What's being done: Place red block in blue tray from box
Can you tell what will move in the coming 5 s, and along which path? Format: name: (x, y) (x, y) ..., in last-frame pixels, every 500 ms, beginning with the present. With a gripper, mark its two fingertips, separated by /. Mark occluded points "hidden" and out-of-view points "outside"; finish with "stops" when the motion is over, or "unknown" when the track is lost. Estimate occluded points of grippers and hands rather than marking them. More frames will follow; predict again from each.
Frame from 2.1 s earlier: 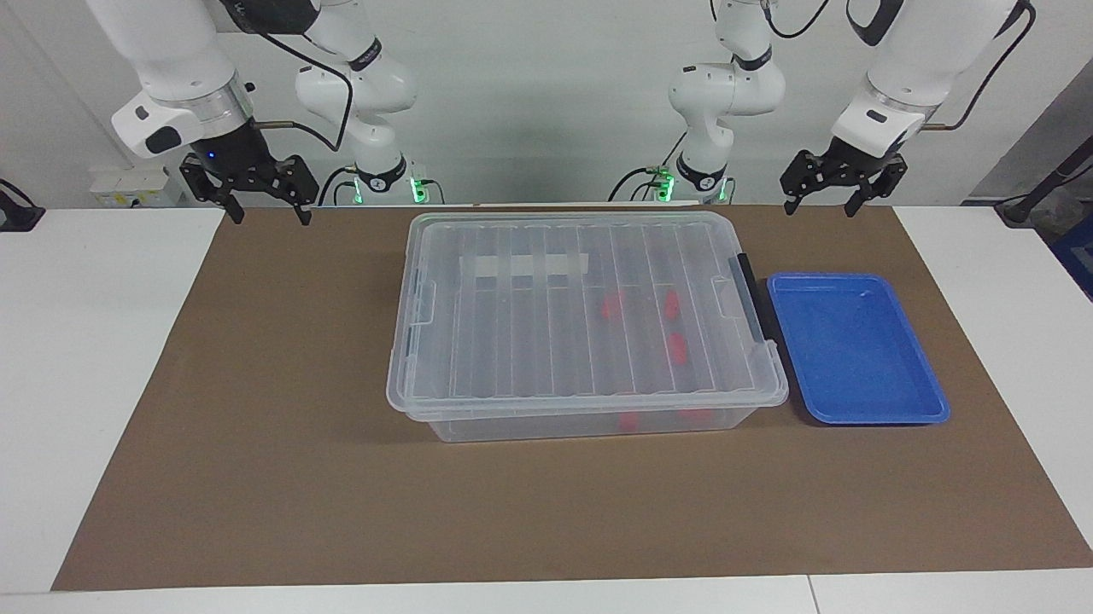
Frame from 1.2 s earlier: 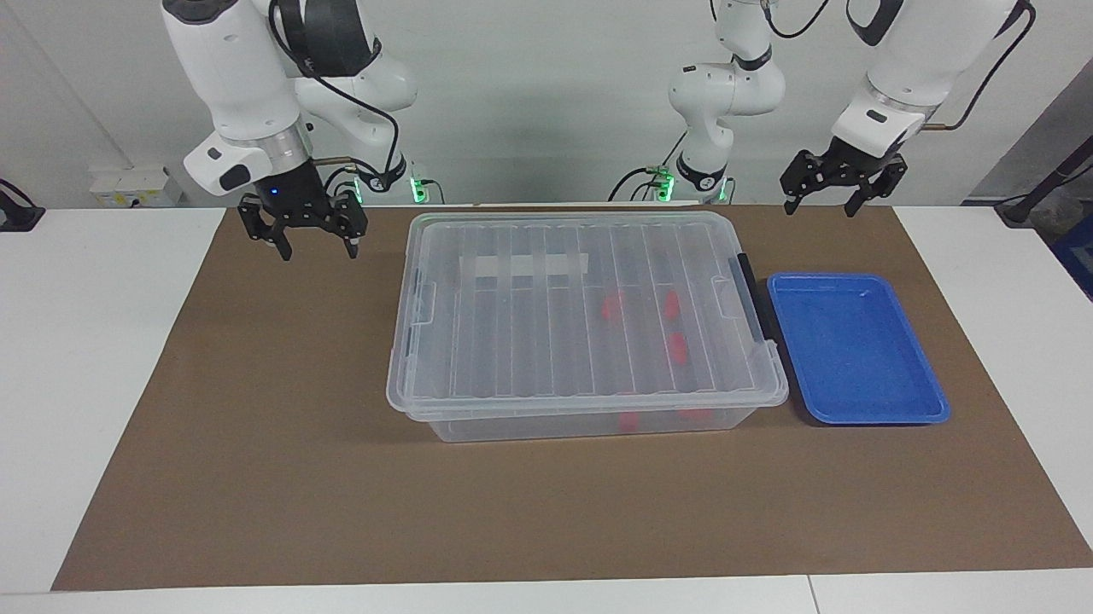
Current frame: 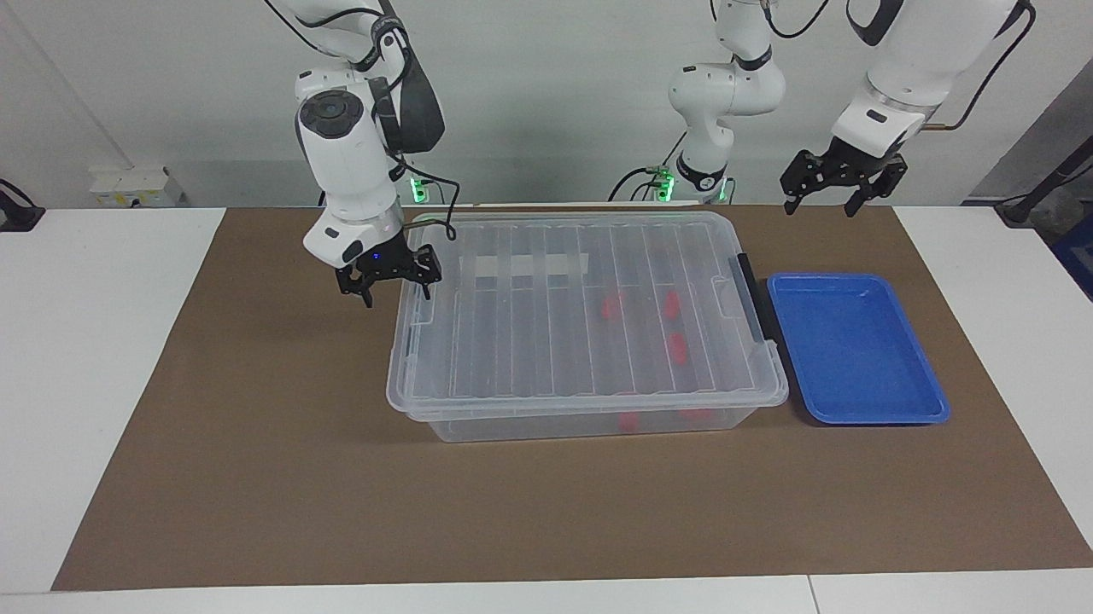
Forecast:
clear plastic lid: (581, 307) (581, 307) (581, 307) (579, 307) (571, 307) (558, 308) (544, 309) (525, 309) (513, 309) (500, 309) (491, 309)
robot's right gripper: (373, 305)/(426, 299) (372, 308)/(424, 302) (367, 309)/(419, 303) (358, 311)/(410, 305) (350, 312)/(403, 307) (332, 314)/(386, 311) (320, 314)/(374, 312) (302, 313)/(356, 312) (288, 313)/(342, 313) (276, 312)/(330, 312) (270, 311)/(323, 313)

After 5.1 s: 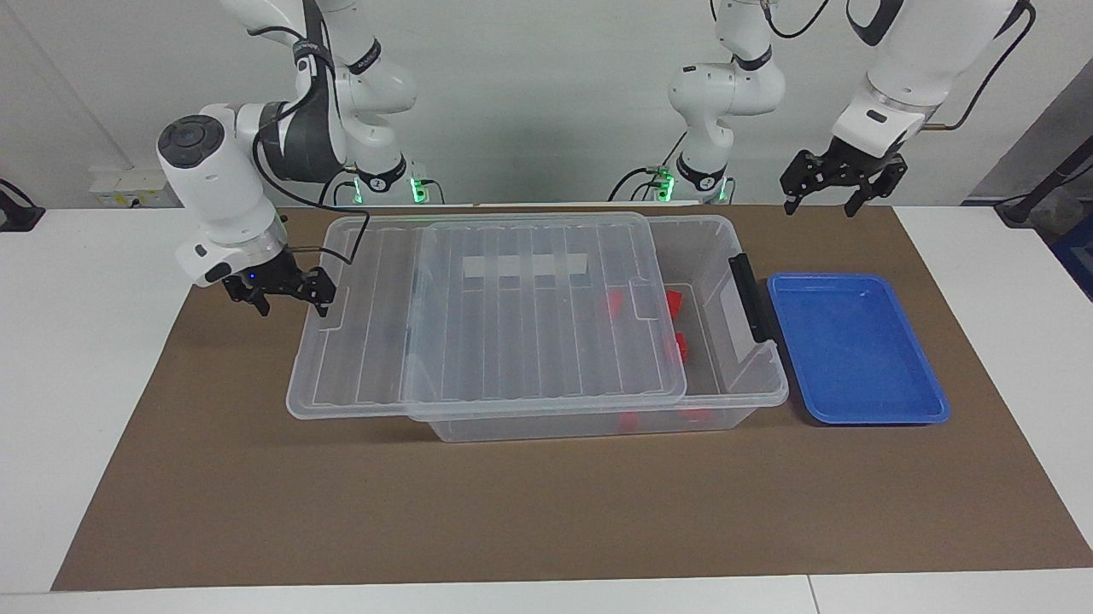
clear plastic lid: (490, 309) (481, 309) (476, 309) (469, 309) (461, 309) stops
robot's left gripper: (793, 210)/(849, 211) (793, 210)/(849, 211) (793, 210)/(849, 211) (793, 210)/(849, 211) (792, 211)/(848, 210) (773, 225)/(822, 214) (731, 264)/(775, 249) (695, 315)/(740, 299) (684, 344)/(728, 329) (664, 342)/(710, 332) (670, 345)/(716, 338)
robot's right gripper: (269, 311)/(322, 313) (260, 310)/(313, 312) (252, 310)/(306, 311) (246, 309)/(300, 311) (240, 308)/(294, 310) (237, 308)/(292, 310) (232, 300)/(288, 302) (215, 271)/(274, 273) (202, 225)/(263, 231) (207, 224)/(267, 230) (214, 225)/(274, 230)

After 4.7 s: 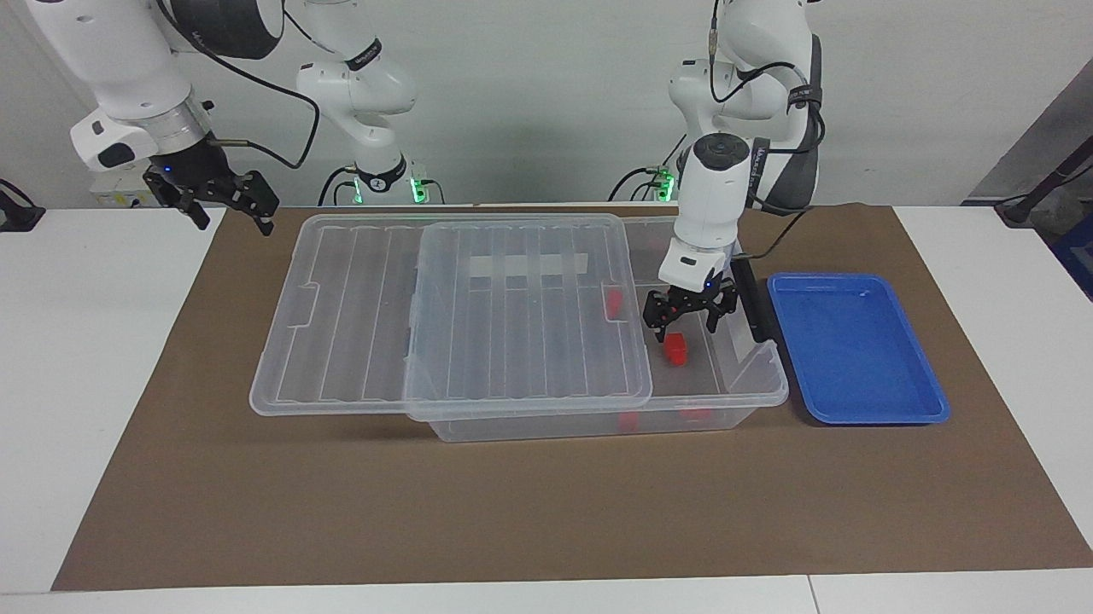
red block: (676, 350) (676, 350) (676, 350) (676, 350) (676, 350) (675, 351) (685, 351) (695, 342) (710, 301) (784, 266) (878, 272)
robot's left gripper: (669, 342)/(717, 335) (666, 347)/(711, 339) (653, 356)/(697, 349) (650, 356)/(693, 350) (653, 356)/(694, 350) (665, 358)/(682, 356) (675, 359)/(692, 357) (691, 338)/(709, 335) (700, 308)/(719, 304) (771, 269)/(792, 266) (867, 270)/(889, 269)
robot's right gripper: (210, 225)/(270, 230) (211, 223)/(270, 228) (213, 221)/(273, 226) (213, 221)/(273, 226) (212, 221)/(272, 226) (212, 221)/(272, 226) (211, 221)/(271, 226) (212, 221)/(272, 226) (221, 231)/(262, 234) (229, 281)/(230, 281) (244, 334)/(245, 334)

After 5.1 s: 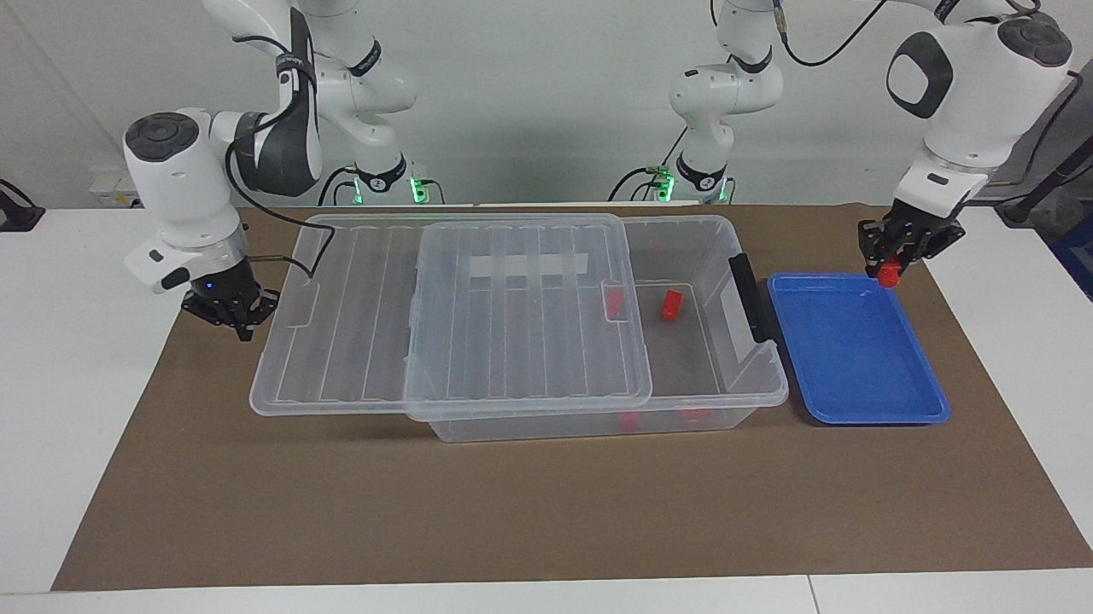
clear plastic lid: (458, 309) (458, 309) (459, 309) (485, 309) (501, 309) (528, 308) (548, 307) (561, 307) (575, 307) stops
red block: (888, 273) (882, 306) (867, 321) (856, 333) (849, 340) (851, 348) (848, 355) (834, 361) stops
robot's left gripper: (874, 272)/(896, 271) (869, 307)/(889, 306) (852, 325)/(870, 323) (849, 329)/(867, 327) (839, 346)/(857, 344) (843, 350)/(861, 349) (838, 358)/(855, 357) (826, 361)/(843, 360) (821, 364)/(838, 362) (816, 364)/(843, 361) (810, 362)/(854, 357)
robot's right gripper: (246, 336)/(247, 336) (256, 337)/(256, 337) (268, 337)/(268, 337) (298, 338)/(298, 338) (322, 337)/(323, 337) (350, 334)/(351, 334) (371, 331)/(372, 331) (377, 330)/(377, 330) (390, 328)/(391, 328) (392, 328)/(392, 328) (372, 325)/(380, 324)

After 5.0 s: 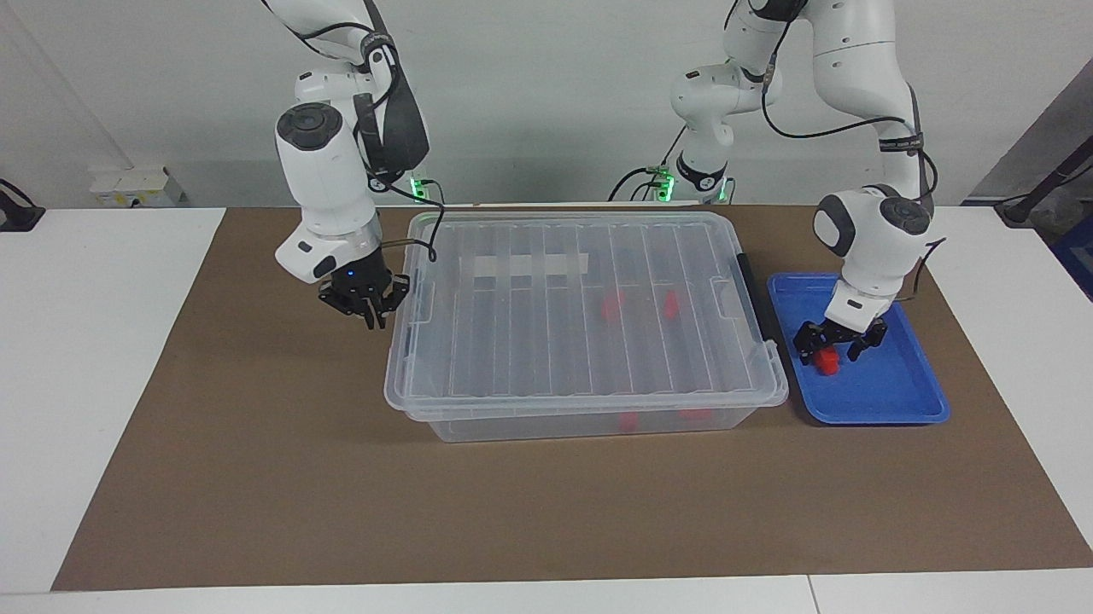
robot's left gripper: (810, 362)/(854, 357) (828, 337)/(876, 332) (871, 276)/(927, 270) (839, 247)/(897, 241) (788, 236)/(846, 230) (801, 228)/(860, 226) (796, 205)/(855, 202) (793, 192)/(850, 190) (793, 192)/(850, 190) (795, 192)/(852, 190) (803, 203)/(860, 200)
robot's right gripper: (373, 325)/(381, 325) (291, 287)/(344, 288) (221, 237)/(275, 246) (214, 212)/(271, 219) (215, 209)/(274, 216) stops

